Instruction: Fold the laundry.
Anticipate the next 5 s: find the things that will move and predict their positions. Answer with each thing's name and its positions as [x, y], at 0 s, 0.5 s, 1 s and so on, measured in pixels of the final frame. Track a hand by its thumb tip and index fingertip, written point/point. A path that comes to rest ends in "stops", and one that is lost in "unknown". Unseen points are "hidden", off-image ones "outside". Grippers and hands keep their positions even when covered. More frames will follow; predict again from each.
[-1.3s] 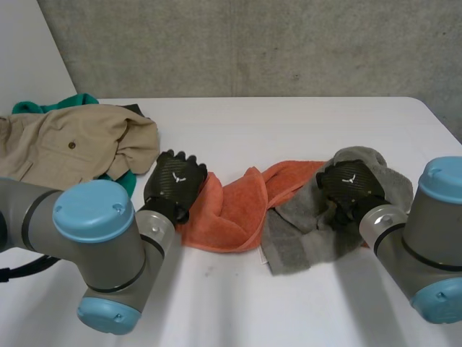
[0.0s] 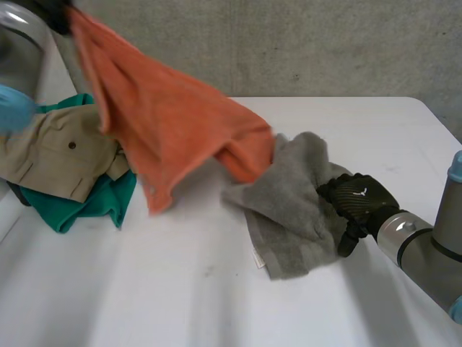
orange towel: [169, 119] [136, 128] [104, 136] [97, 137] stops
gray towel: [295, 204] [295, 207] [295, 210] [283, 204] [269, 196] [269, 200] [271, 203] [269, 197] [256, 184] [245, 179] [276, 182]
left black-gloved robot hand: [67, 28]/[73, 11] [146, 128]/[162, 89] [224, 227]/[251, 167] [211, 211]/[232, 167] [175, 166]/[185, 148] [163, 206]/[181, 170] [179, 236]/[204, 194] [179, 191]/[200, 158] [162, 138]/[179, 112] [150, 118]/[165, 99] [144, 125]/[158, 113]
right black-gloved robot hand: [344, 253]/[319, 192] [351, 239]/[319, 180] [357, 225]/[319, 168] [347, 202]/[315, 158] [334, 175]/[309, 149] [353, 218]/[334, 175] [358, 232]/[343, 199] [366, 208]/[355, 187] [366, 205]/[355, 186] [358, 212]/[347, 200] [376, 171]/[363, 167]

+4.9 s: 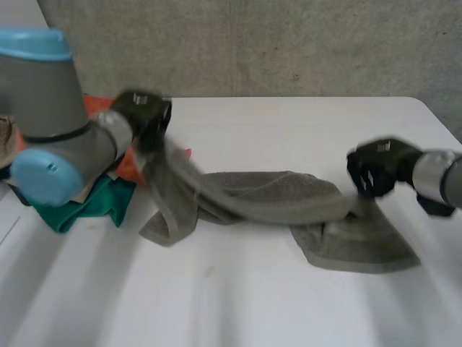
gray towel: [274, 207] [285, 83] [263, 179] [260, 179] [255, 174] [262, 188] [272, 112] [282, 13] [283, 111] [284, 210] [282, 197]
left black-gloved robot hand: [149, 148]/[162, 137] [123, 32]/[139, 16] [134, 152]/[149, 133] [128, 140]/[140, 120] [125, 139]/[136, 120] [107, 202]/[123, 184] outside outside outside [128, 220]/[151, 195] [158, 166]/[175, 121]
right black-gloved robot hand: [370, 194]/[359, 191] [396, 78]/[378, 69] [341, 230]/[321, 182] [365, 240]/[346, 202] [368, 216]/[356, 196] [432, 227]/[420, 209] [453, 138]/[447, 122] [459, 20]/[461, 9] [452, 125]/[443, 112] [445, 229]/[424, 215] [410, 189]/[391, 144]

